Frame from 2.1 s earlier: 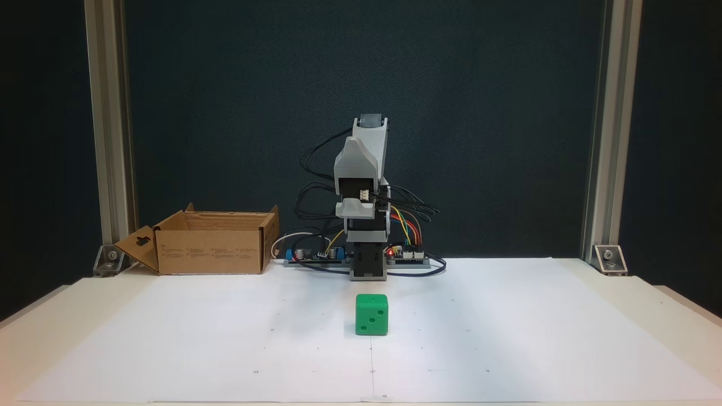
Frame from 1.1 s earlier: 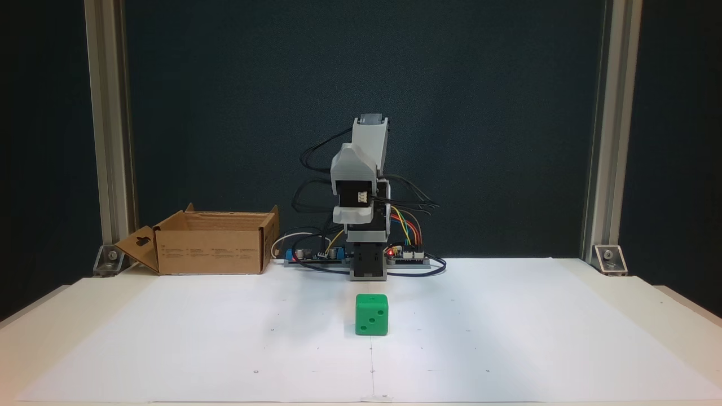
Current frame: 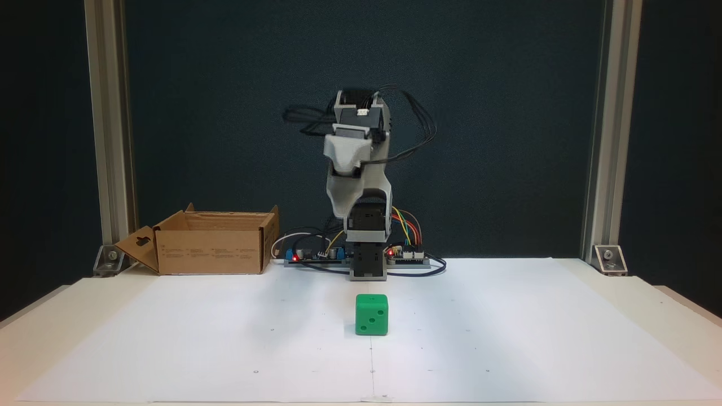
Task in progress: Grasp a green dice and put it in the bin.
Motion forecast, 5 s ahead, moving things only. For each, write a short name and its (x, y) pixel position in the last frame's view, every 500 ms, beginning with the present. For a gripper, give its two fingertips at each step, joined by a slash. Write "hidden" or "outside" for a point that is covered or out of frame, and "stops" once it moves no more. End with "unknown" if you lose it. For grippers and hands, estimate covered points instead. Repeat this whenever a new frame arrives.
gripper: (321, 150)/(341, 191) (351, 206)/(366, 218) (362, 214)/(365, 222) (369, 220)/(370, 229) (387, 233)/(381, 238) (400, 256)/(390, 256) (398, 257)/(389, 259) (394, 259)/(384, 259) (393, 278)/(383, 273) (391, 307)/(382, 298) (386, 309)/(378, 300)

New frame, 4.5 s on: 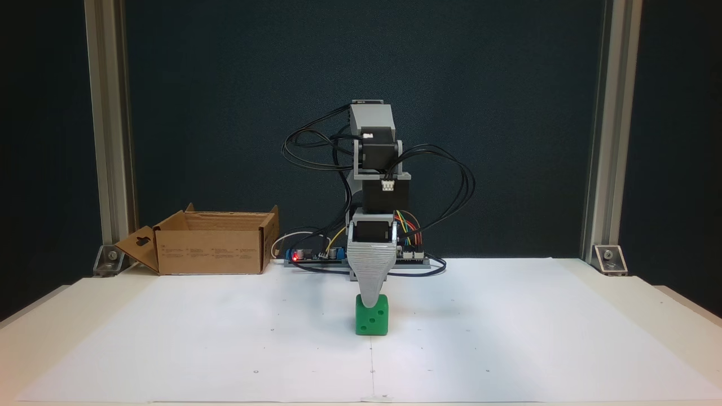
green dice: (371, 315) (371, 315) (371, 315) (371, 315) (371, 314) (371, 311) (352, 248) (327, 197) (276, 196) (226, 195) hidden
gripper: (391, 307)/(382, 298) (386, 309)/(378, 300) (383, 320)/(376, 308) (385, 330)/(377, 317) (386, 337)/(380, 325) (384, 336)/(380, 328) (363, 269)/(362, 270) (337, 195)/(340, 205) (238, 190)/(254, 201) (174, 179)/(188, 190) (188, 203)/(196, 212)

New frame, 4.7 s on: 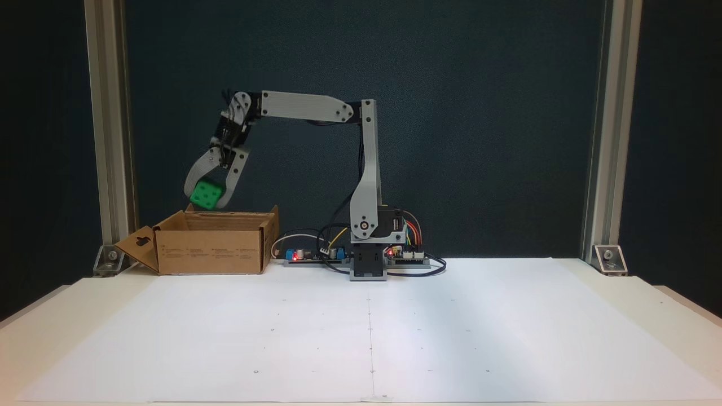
gripper: (180, 190)/(190, 200) (190, 207)/(198, 215) (202, 220)/(211, 226) (197, 218)/(215, 228) (130, 116)/(154, 146) (206, 26)/(228, 77) (367, 37)/(374, 95) (323, 109)/(334, 162) (353, 88)/(360, 144) (354, 122)/(361, 175) (355, 128)/(361, 179)

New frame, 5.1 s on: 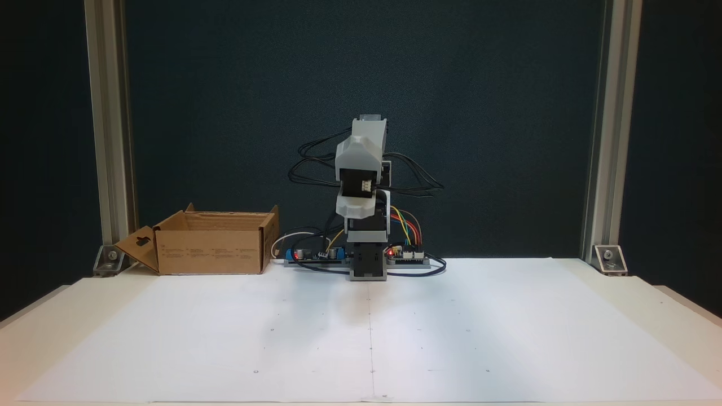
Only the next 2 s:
gripper: (355, 119)/(361, 170) (356, 126)/(362, 176) (358, 88)/(363, 132) (358, 101)/(364, 146) (358, 101)/(364, 146)

